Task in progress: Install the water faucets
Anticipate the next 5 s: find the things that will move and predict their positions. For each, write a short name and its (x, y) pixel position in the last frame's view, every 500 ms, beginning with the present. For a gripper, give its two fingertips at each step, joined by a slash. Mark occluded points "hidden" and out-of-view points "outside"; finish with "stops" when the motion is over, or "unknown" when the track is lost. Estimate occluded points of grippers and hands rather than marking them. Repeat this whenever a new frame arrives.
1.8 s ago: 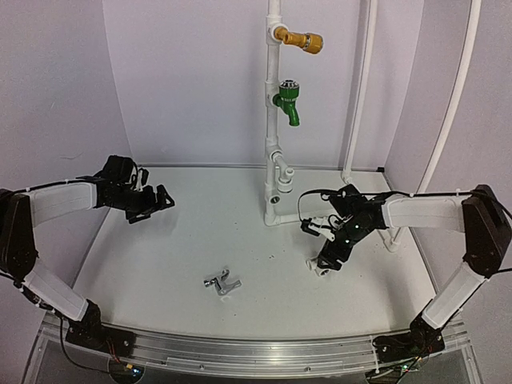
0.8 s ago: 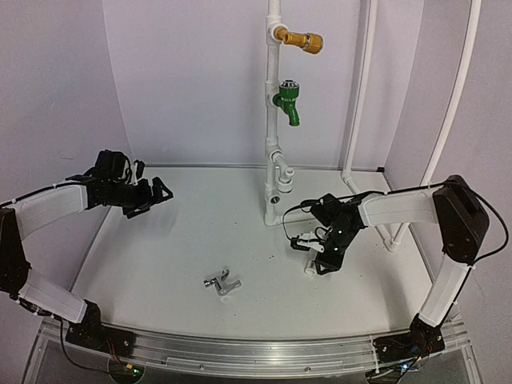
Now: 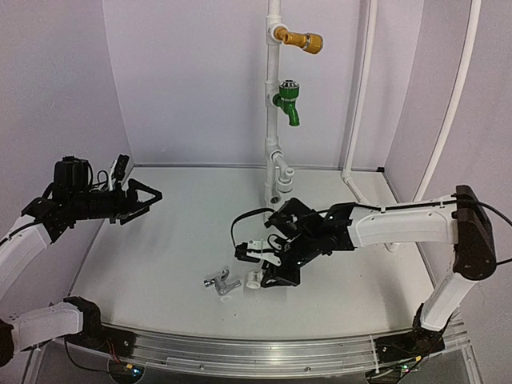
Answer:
white plastic tee fitting: (258, 278) (204, 231) (193, 223) (191, 222) (191, 223) (190, 224) (190, 223) (192, 220) (193, 215) stops
left gripper: (162, 198)/(162, 194) (163, 214)/(163, 210) (173, 230)/(177, 222) (183, 239)/(190, 230) (191, 237)/(197, 229) (194, 224)/(194, 219) (198, 219)/(197, 215) (204, 217)/(199, 213) (206, 214)/(201, 209) (204, 211)/(201, 206) (199, 214)/(200, 209)
right gripper: (261, 286)/(262, 272) (207, 240)/(212, 226) (195, 232)/(200, 218) (191, 232)/(198, 218) (192, 232)/(198, 218) (191, 233)/(198, 219) (193, 231)/(198, 217) (195, 227)/(201, 213) (196, 223)/(202, 209) (211, 237)/(222, 208) (234, 257)/(247, 211)

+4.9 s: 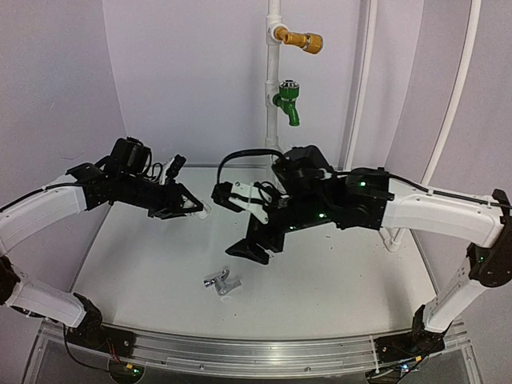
white plastic tee fitting: (197, 209) (190, 225) (204, 241) (229, 252) (253, 265) (267, 275) (274, 280) stops
left gripper: (202, 209)/(202, 204) (190, 228)/(196, 223) (200, 245)/(210, 241) (223, 259)/(236, 254) (244, 274)/(261, 268) (258, 283)/(275, 278) (266, 291)/(283, 286) (262, 294)/(283, 284) (245, 293)/(264, 281) (225, 293)/(238, 282) (225, 289)/(236, 282)
right gripper: (226, 251)/(240, 208) (255, 275)/(266, 219) (280, 274)/(288, 217) (296, 260)/(299, 215) (310, 247)/(315, 205) (322, 232)/(331, 195) (328, 226)/(339, 191) (326, 227)/(337, 194) (322, 231)/(333, 198) (320, 236)/(328, 203) (314, 240)/(321, 208)

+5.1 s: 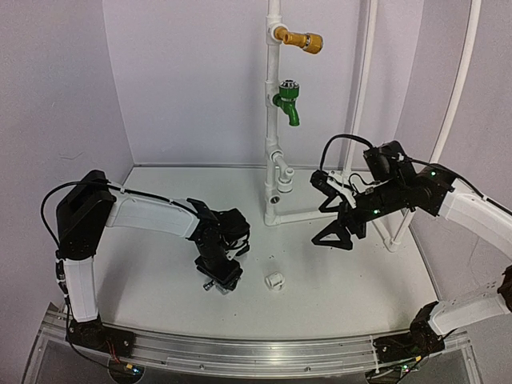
chrome lever faucet: (222, 282) (221, 263) (212, 221) (197, 191) (189, 179) (185, 174) (184, 174) (187, 175) (208, 180) (215, 189) (215, 200)
left gripper: (226, 288)/(235, 282) (225, 268)/(234, 262) (220, 221)/(222, 216) (206, 184)/(200, 183) (197, 168)/(191, 170) (191, 161)/(185, 164) (190, 161)/(184, 164) (192, 166)/(180, 161) (201, 179)/(193, 172) (212, 193)/(206, 187) (222, 208)/(216, 200)
right gripper: (312, 242)/(318, 209) (290, 251)/(294, 216) (253, 222)/(264, 191) (212, 210)/(229, 184) (194, 204)/(210, 183) (181, 201)/(195, 181) (181, 196)/(190, 185) (189, 197)/(194, 189) (216, 201)/(220, 192) (227, 210)/(231, 200) (230, 221)/(232, 210)

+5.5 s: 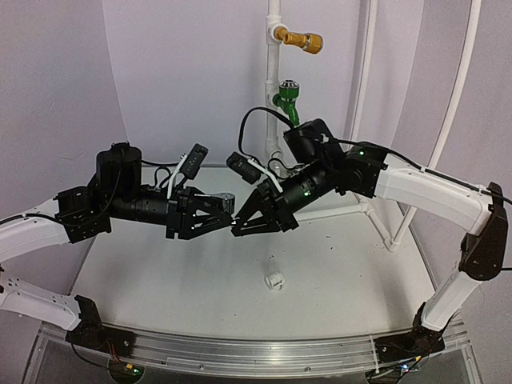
chrome lever faucet: (214, 210) (217, 206) (218, 204) (219, 206) (213, 209) (196, 211) (182, 208) (177, 210) stops
left gripper: (232, 222)/(226, 213) (232, 221)/(226, 213) (232, 220)/(227, 213) (236, 218)/(232, 214) (229, 220)/(226, 216) (212, 218)/(209, 215) (198, 213)/(195, 211) (193, 214)/(190, 212) stops
right gripper: (232, 231)/(234, 220) (233, 229)/(235, 217) (234, 227)/(237, 216) (234, 229)/(236, 216) (244, 230)/(247, 208) (264, 240)/(267, 207) (273, 267)/(272, 235) (277, 285)/(271, 263) (277, 288)/(271, 271) stops

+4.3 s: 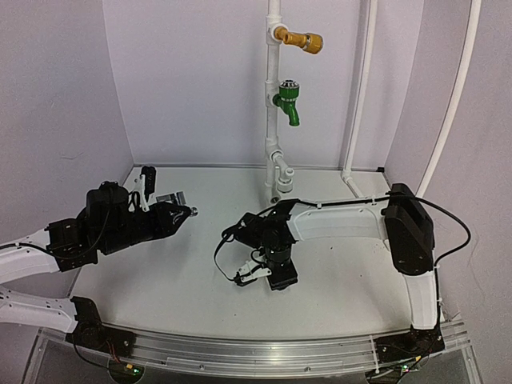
white plastic tee fitting: (276, 281) (276, 280) (275, 278) (269, 237) (280, 200) (305, 186) (302, 191) (294, 197) (290, 201) (289, 200) (288, 196)
chrome lever faucet: (174, 206) (174, 207) (176, 208) (187, 206) (205, 199) (226, 182) (238, 172) (242, 177) (240, 178) (240, 176) (240, 170)
left gripper: (191, 210)/(188, 208) (191, 210)/(188, 208) (193, 212)/(190, 210) (203, 212)/(200, 209) (221, 208)/(219, 204) (242, 194)/(241, 190) (254, 185)/(253, 182) (258, 190)/(257, 186) (257, 191)/(255, 188) (256, 189)/(255, 186) (256, 183)/(254, 180)
right gripper: (275, 290)/(270, 274) (274, 289)/(270, 275) (273, 286)/(269, 272) (269, 245)/(268, 228) (275, 211)/(278, 189) (291, 196)/(296, 167) (288, 198)/(292, 171) (281, 201)/(284, 176) (280, 206)/(280, 183) (279, 204)/(279, 181) (274, 202)/(279, 174)

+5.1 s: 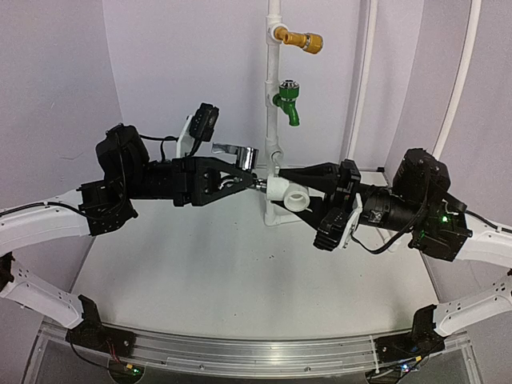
white plastic tee fitting: (288, 194) (286, 187) (284, 181) (280, 174) (281, 180) (280, 187) (292, 198) (304, 213) (299, 221) stops
chrome lever faucet: (240, 167) (238, 160) (233, 158) (225, 160) (225, 173) (226, 183) (232, 194) (240, 203) (243, 205) (245, 202) (246, 200)
left gripper: (256, 180)/(254, 178) (254, 173)/(253, 171) (251, 171)/(249, 168) (245, 174)/(242, 169) (244, 189)/(243, 182) (245, 199)/(244, 191) (250, 209)/(248, 201) (257, 216)/(256, 211) (261, 218)/(260, 214) stops
right gripper: (272, 201)/(279, 171) (270, 197)/(277, 167) (267, 193)/(275, 163) (263, 191)/(269, 162) (265, 199)/(269, 171) (266, 205)/(269, 179) (278, 212)/(282, 184) (292, 220)/(292, 194) (290, 222)/(288, 205) stops

